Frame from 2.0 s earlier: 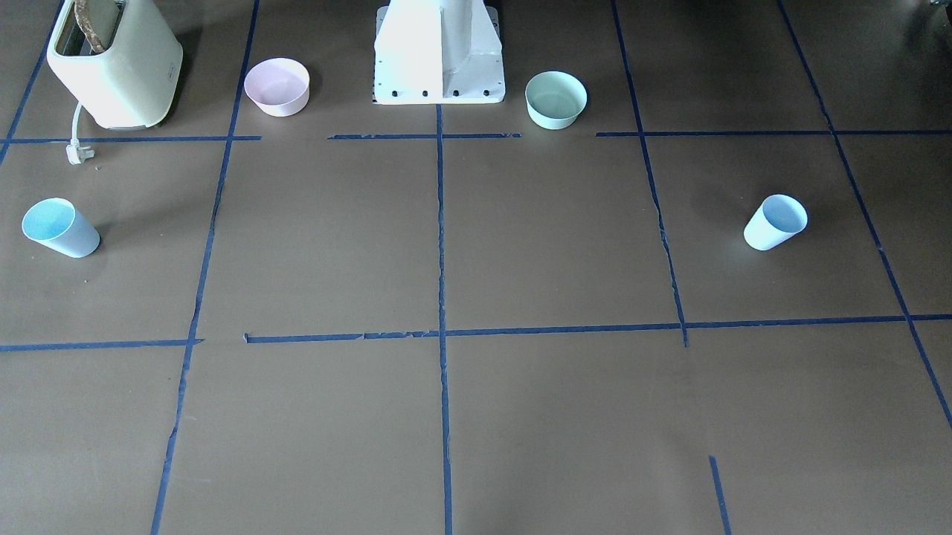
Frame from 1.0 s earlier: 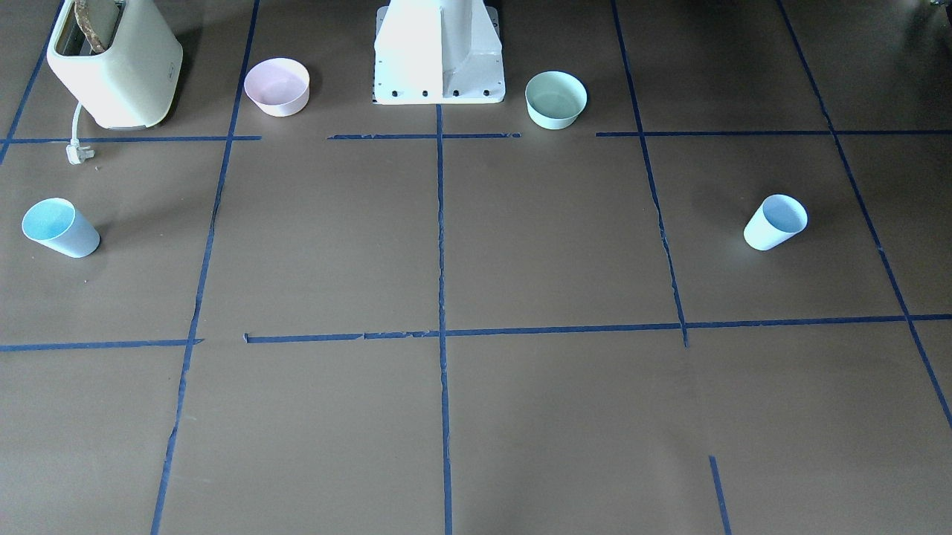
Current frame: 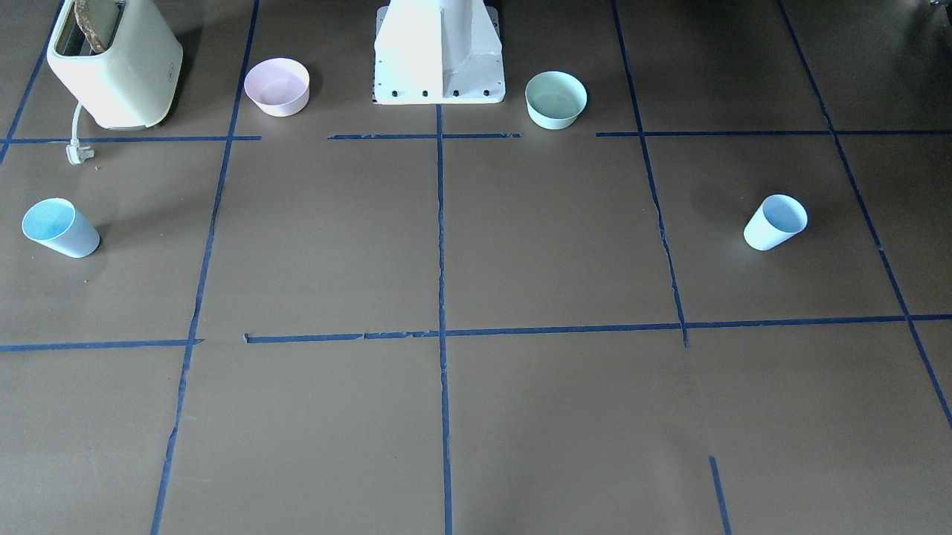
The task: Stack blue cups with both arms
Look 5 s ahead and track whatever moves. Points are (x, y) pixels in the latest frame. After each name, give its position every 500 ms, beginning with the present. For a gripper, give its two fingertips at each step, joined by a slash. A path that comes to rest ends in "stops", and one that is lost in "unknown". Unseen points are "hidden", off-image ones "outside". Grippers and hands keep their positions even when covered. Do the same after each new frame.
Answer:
light blue cup: (775, 221) (775, 221) (775, 221) (775, 221) (775, 221) (734, 218) (659, 211) (571, 210) (474, 213) (440, 214) (442, 214)
robot's left gripper: outside (948, 196)/(898, 186) (871, 205)/(826, 195) (836, 210)/(793, 206) (819, 220)/(775, 217) (795, 224)/(775, 222) (723, 217)/(722, 217) (533, 197)/(531, 197) (468, 205)/(466, 205) (458, 208)/(456, 208) (460, 208)/(456, 209)

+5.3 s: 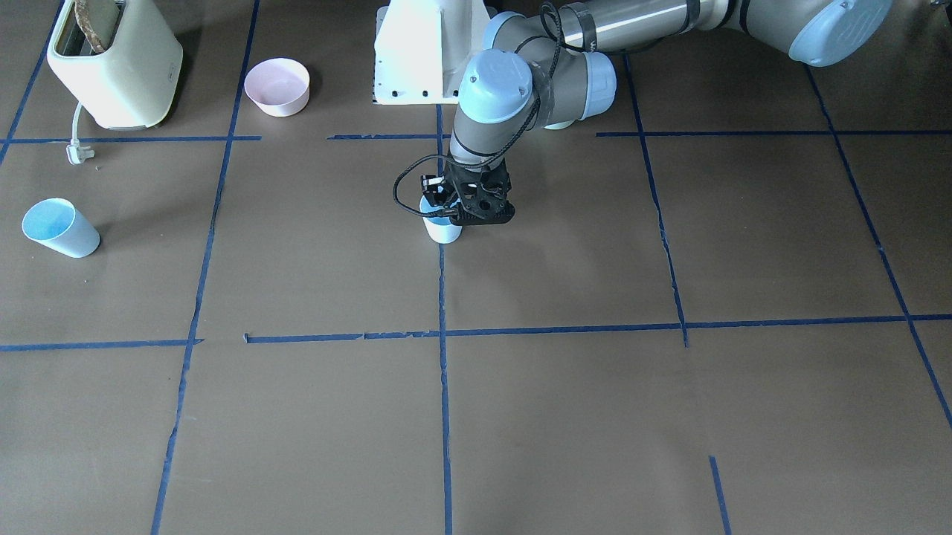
light blue cup: (61, 227) (61, 227) (61, 227) (61, 227) (61, 227) (61, 227) (91, 213) (170, 189) (333, 158) (402, 169) (436, 177)
robot's left gripper: (466, 210)/(447, 211) (511, 210)/(459, 209) (564, 200)/(508, 201) (572, 199)/(515, 201) (572, 199)/(515, 201) (573, 199)/(516, 200) (586, 195)/(529, 195) (648, 181)/(591, 178) (700, 177)/(645, 177) stops
robot's right gripper: outside outside (15, 217)/outside (32, 218)/outside (47, 218)/outside (58, 221)/(10, 232) (51, 223)/(44, 225) (130, 191)/(129, 192) (335, 157)/(334, 158) (411, 166)/(410, 166) (421, 182)/(420, 182)

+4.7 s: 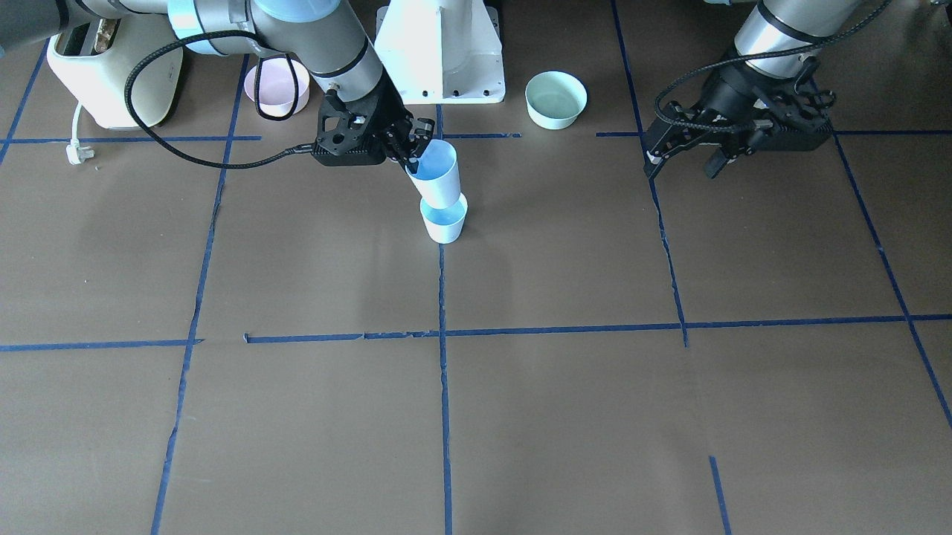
light blue cup: (434, 174) (438, 180) (440, 190) (442, 202) (443, 210) stops
robot's left gripper: (702, 176)/(647, 176) (700, 174)/(645, 174) (698, 173)/(643, 173) (698, 171)/(643, 171) (712, 174)/(658, 174) (788, 180)/(729, 174) (918, 193)/(852, 182) outside outside outside outside
robot's right gripper: (417, 174)/(415, 174) (422, 182)/(420, 182) (421, 186)/(419, 186) (431, 191)/(409, 190) (404, 181)/(351, 179) (252, 216)/(194, 214) (61, 229)/outside outside outside stops

